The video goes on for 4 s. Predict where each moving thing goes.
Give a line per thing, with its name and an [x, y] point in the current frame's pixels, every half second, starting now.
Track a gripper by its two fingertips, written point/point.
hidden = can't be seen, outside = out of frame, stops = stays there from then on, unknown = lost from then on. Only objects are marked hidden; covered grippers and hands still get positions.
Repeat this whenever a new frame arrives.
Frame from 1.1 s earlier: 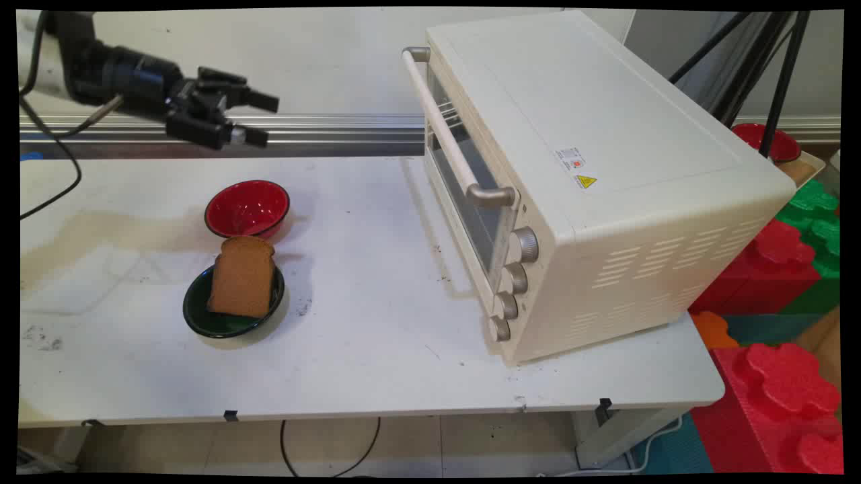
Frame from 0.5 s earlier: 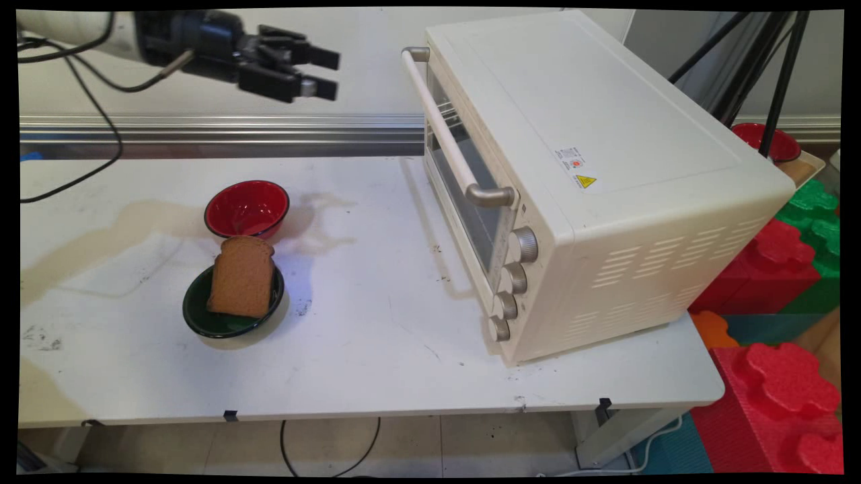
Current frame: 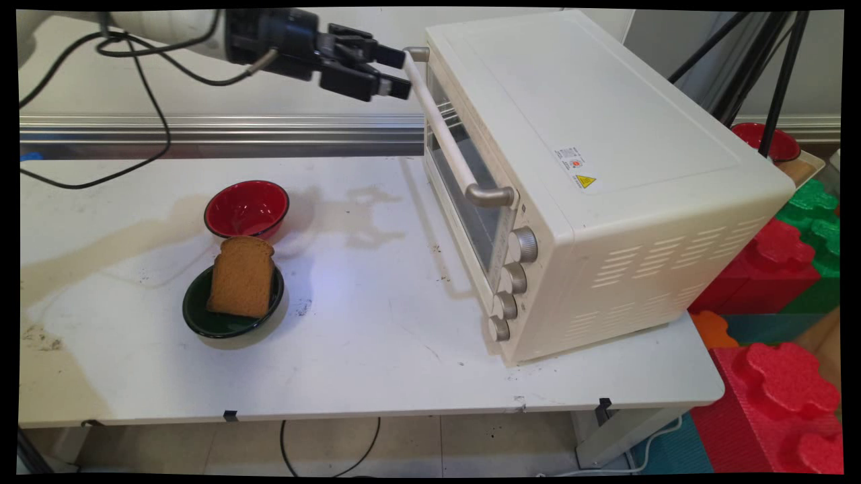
toaster oven door with handle: [461, 173] [461, 173] [461, 173] [454, 176] [445, 180] [434, 187] [418, 199] [403, 212] [394, 219]
black robot gripper: [405, 59]/[410, 90] [436, 72]/[442, 94] [453, 92]/[451, 103] [448, 107]/[444, 115] [434, 119]/[430, 128] [415, 138]/[412, 146] [385, 167]/[383, 176] [354, 197]/[354, 206] [336, 215]/[336, 225]

